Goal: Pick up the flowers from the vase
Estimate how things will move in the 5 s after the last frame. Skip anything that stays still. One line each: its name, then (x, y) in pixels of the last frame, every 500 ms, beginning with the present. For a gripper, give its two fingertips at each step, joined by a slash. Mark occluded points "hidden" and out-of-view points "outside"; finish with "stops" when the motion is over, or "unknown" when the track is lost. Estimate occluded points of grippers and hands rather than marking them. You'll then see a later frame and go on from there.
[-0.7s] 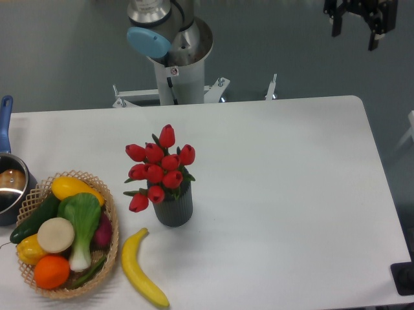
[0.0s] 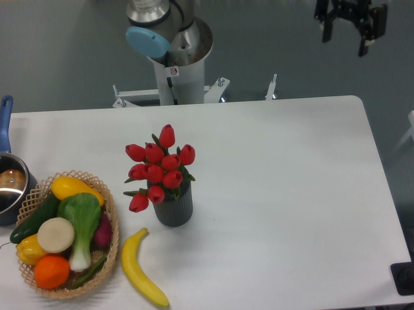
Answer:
gripper: (363, 52)/(329, 39) (344, 72)/(305, 63) (304, 100)/(266, 88) (266, 123)/(232, 106) (232, 146)/(202, 124) (208, 172)/(182, 146) (200, 182)/(174, 154) (183, 193)/(160, 164) (174, 192)/(159, 172) (173, 190)/(161, 175) (171, 183)/(158, 167)

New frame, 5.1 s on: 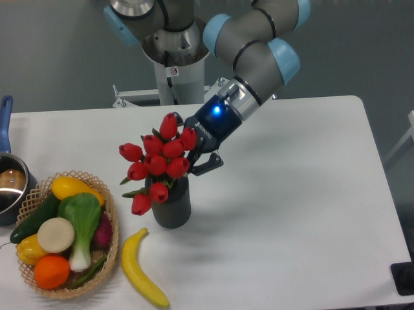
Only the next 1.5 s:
red tulip bouquet: (158, 163) (147, 134) (173, 107) (241, 90)
gripper: (169, 181)/(155, 165) (159, 155)/(142, 138) (167, 134)/(147, 116) (245, 118)/(220, 103)

